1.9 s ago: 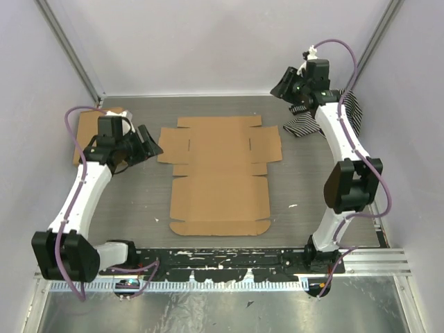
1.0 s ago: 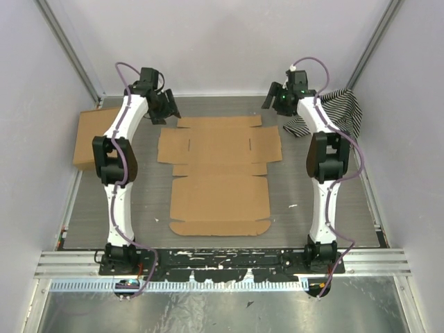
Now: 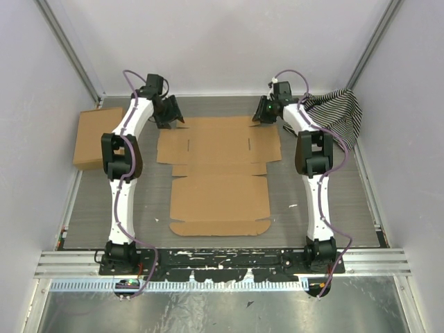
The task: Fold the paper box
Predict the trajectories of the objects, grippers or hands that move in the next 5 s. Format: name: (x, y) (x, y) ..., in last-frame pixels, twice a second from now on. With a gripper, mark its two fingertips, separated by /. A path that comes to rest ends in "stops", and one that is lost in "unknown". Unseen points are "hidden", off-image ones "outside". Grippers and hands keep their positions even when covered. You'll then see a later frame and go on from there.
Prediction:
brown cardboard box blank: (219, 173) (221, 185) (225, 206) stops
robot's left gripper: (171, 127)/(183, 122) (169, 141)/(181, 135) (172, 142)/(184, 137) (169, 156)/(181, 151) (175, 154)/(186, 150) (183, 145)/(184, 145) (200, 142)/(202, 142) (195, 145)/(200, 144) (174, 146)/(181, 144) (177, 150)/(183, 148) (189, 144)/(195, 142)
robot's right gripper: (252, 120)/(257, 121) (256, 128)/(256, 128) (255, 142)/(255, 142) (255, 143)/(256, 143) (255, 143)/(255, 143) (257, 140)/(257, 140) (245, 140)/(250, 141) stops

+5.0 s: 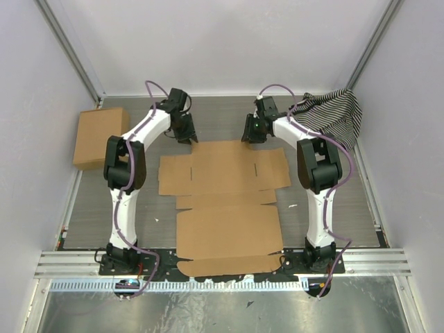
robot's left gripper: (191, 143)/(196, 141) (197, 147)/(203, 145) (199, 143)/(204, 142) (199, 143)/(204, 141) (191, 135)/(200, 132) (172, 180)/(185, 175) (171, 196)/(184, 191) (173, 205)/(186, 199) (177, 203)/(188, 199) (189, 195)/(200, 192) (198, 199)/(209, 196)
robot's right gripper: (242, 141)/(249, 142) (242, 141)/(249, 142) (239, 140)/(247, 141) (235, 141)/(245, 142) (239, 136)/(254, 138) (261, 172)/(282, 176) (258, 184)/(278, 188) (257, 190)/(276, 194) (258, 190)/(275, 193) (254, 187)/(270, 189) (240, 193)/(257, 194)

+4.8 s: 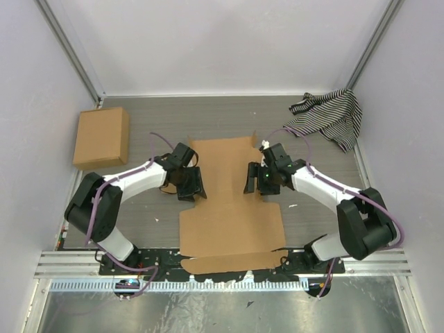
brown cardboard box blank: (228, 202) (235, 201) (234, 200) (234, 200) (234, 200) (234, 200) (234, 200) (234, 200) (233, 200) (230, 195) (226, 190)
robot's left gripper: (195, 200)/(206, 197) (203, 199)/(213, 196) (200, 195)/(211, 193) (205, 191)/(216, 190) (206, 194)/(217, 192) (179, 159)/(193, 156) (187, 134)/(199, 131) (191, 139)/(199, 137) (197, 137)/(197, 137) (188, 126)/(188, 126) (188, 137)/(188, 137)
robot's right gripper: (245, 192)/(261, 194) (238, 196)/(254, 197) (234, 194)/(250, 195) (234, 194)/(251, 194) (235, 193)/(251, 194) (244, 156)/(262, 158) (262, 149)/(280, 153) (263, 154)/(281, 157) (263, 154)/(281, 157) (262, 144)/(280, 147) (265, 133)/(281, 135)

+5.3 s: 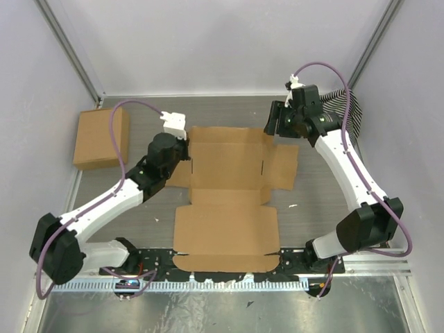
brown cardboard box blank: (227, 196) (223, 192) (221, 191) (222, 192) (221, 189) (222, 189) (219, 193) (214, 196) (210, 194) (207, 191) (208, 191)
robot's left gripper: (187, 138)/(187, 138) (181, 136)/(181, 136) (181, 137)/(181, 137) (165, 131)/(180, 132) (172, 141)/(183, 142) (167, 140)/(177, 141) (177, 141)/(180, 142) (175, 151)/(175, 151) (166, 154)/(166, 154) (173, 151)/(173, 151) (176, 148)/(176, 148)
robot's right gripper: (266, 131)/(281, 132) (267, 133)/(274, 134) (266, 136)/(266, 136) (265, 134)/(265, 134) (258, 136)/(259, 136) (260, 138)/(261, 138) (261, 140)/(261, 140) (253, 147)/(262, 145) (290, 125)/(300, 126) (280, 149)/(285, 150) (270, 157)/(276, 157)

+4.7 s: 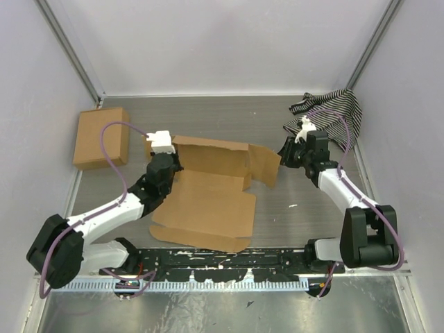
brown cardboard box blank: (207, 191) (209, 191) (212, 202) (206, 199) (205, 200) (205, 199) (205, 199) (208, 198) (214, 197) (219, 189) (232, 185)
robot's left gripper: (175, 150)/(175, 150) (176, 150)/(176, 150) (175, 159)/(175, 159) (171, 162)/(171, 162) (171, 163)/(171, 163) (174, 165)/(174, 165) (175, 165)/(175, 165) (176, 164)/(176, 164) (176, 164)/(176, 164) (162, 164)/(175, 162) (140, 146)/(152, 141)
robot's right gripper: (276, 157)/(281, 157) (263, 162)/(269, 161) (254, 170)/(261, 168) (250, 173)/(258, 170) (249, 179)/(258, 175) (248, 178)/(256, 174) (242, 177)/(251, 172) (238, 171)/(246, 168) (251, 166)/(251, 166) (264, 165)/(265, 165) (280, 161)/(280, 161)

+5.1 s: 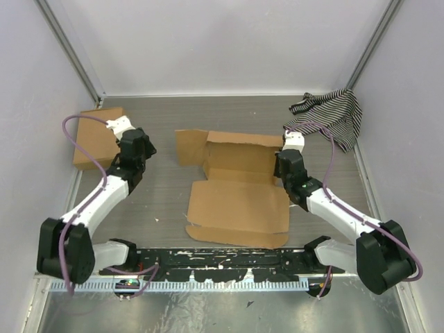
brown cardboard box blank: (237, 185) (235, 192) (235, 197) (236, 198) (235, 198) (234, 197) (230, 194) (227, 197) (226, 202) (224, 202) (221, 198)
robot's left gripper: (140, 147)/(150, 142) (157, 150)/(164, 147) (177, 160)/(182, 159) (184, 170)/(189, 169) (189, 175)/(194, 175) (192, 172)/(199, 172) (192, 164)/(200, 164) (190, 165)/(190, 165) (186, 173)/(186, 173) (182, 171)/(192, 170) (174, 168)/(185, 166)
robot's right gripper: (279, 161)/(280, 161) (273, 163)/(274, 163) (270, 164)/(271, 164) (269, 164)/(270, 164) (269, 164)/(269, 164) (267, 165)/(268, 165) (268, 163)/(268, 163) (266, 169)/(267, 168) (263, 169)/(264, 169) stops

